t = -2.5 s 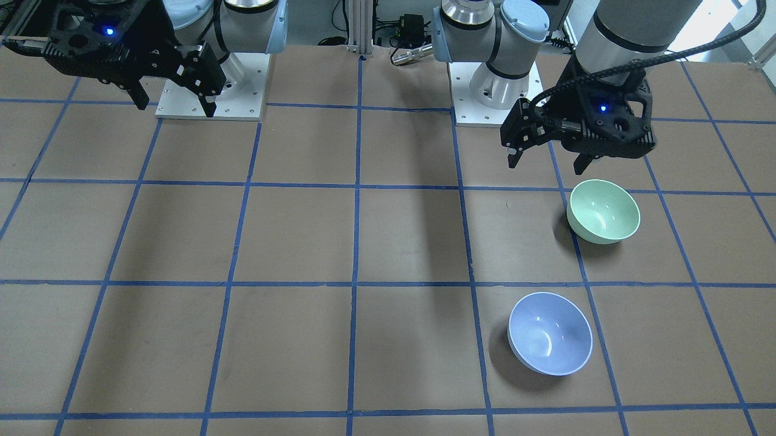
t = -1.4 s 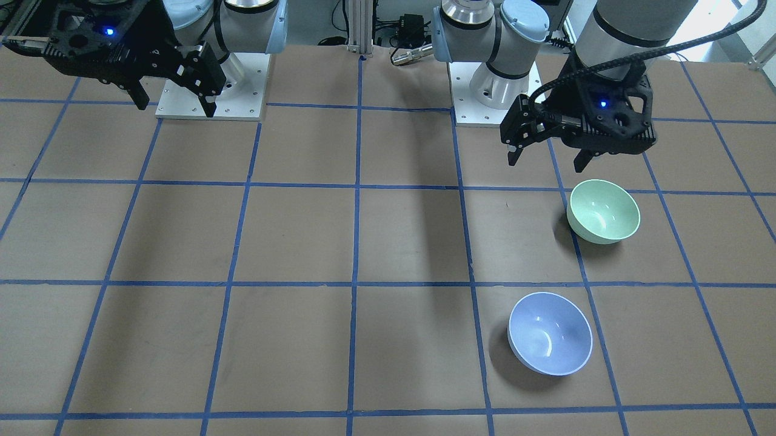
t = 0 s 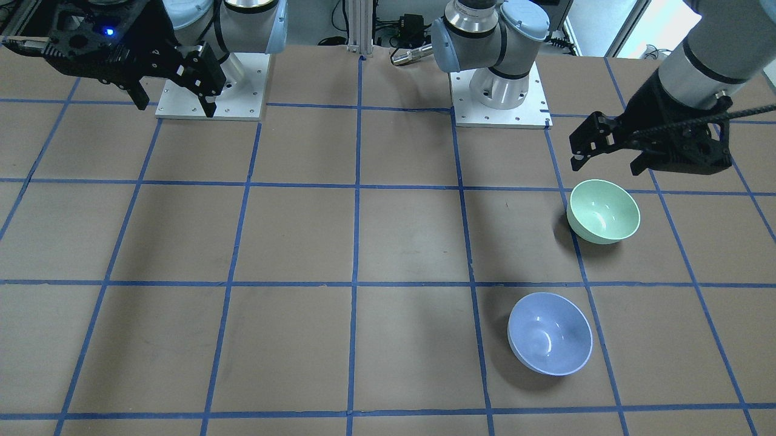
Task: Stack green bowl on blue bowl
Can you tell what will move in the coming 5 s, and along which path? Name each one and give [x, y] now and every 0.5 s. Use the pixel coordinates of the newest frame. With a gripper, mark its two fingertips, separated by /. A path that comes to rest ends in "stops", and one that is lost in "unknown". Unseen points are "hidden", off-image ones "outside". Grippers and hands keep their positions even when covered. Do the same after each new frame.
robot's left gripper: [628, 171]/[574, 167] [677, 179]/[631, 171] [687, 195]/[646, 191] [666, 207]/[630, 204] [656, 219]/[620, 215] [649, 221]/[615, 215] [643, 221]/[609, 216] [639, 220]/[606, 216] [637, 221]/[604, 216] [635, 222]/[603, 217] [624, 225]/[605, 222]

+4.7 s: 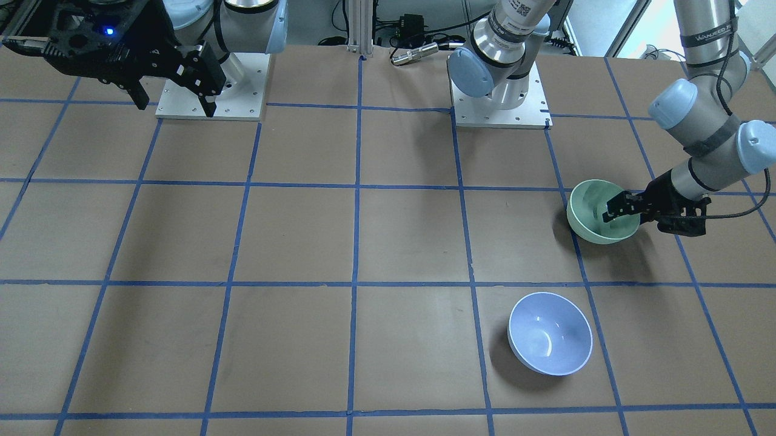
green bowl: [604, 212] [604, 212] [604, 212] [605, 211] [610, 209] [615, 207] [614, 233] [614, 258] [597, 299] [579, 335] [572, 333]
robot's left gripper: [632, 223]/[603, 219] [619, 225]/[608, 223] [616, 225]/[612, 224] [617, 224]/[612, 224] [618, 223]/[614, 223] [630, 218]/[627, 217] [648, 232]/[644, 231] [638, 266]/[634, 265] [612, 314]/[609, 314] [592, 338]/[589, 338] [584, 331]/[580, 332]

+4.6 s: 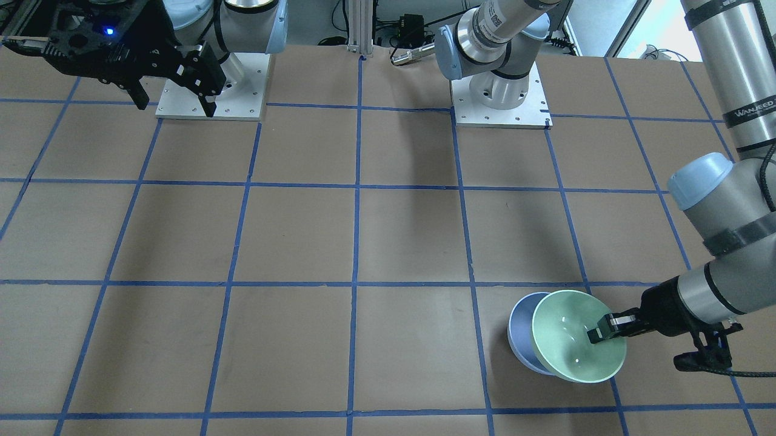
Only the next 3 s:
green bowl: [578, 335] [571, 332] [563, 330] [557, 331] stops
robot's left gripper: [592, 338]/[589, 338] [583, 331]/[579, 331] [583, 330]/[579, 330] [584, 329]/[580, 329] [607, 324]/[573, 326] [604, 311]/[561, 313] [577, 258]/[523, 254]

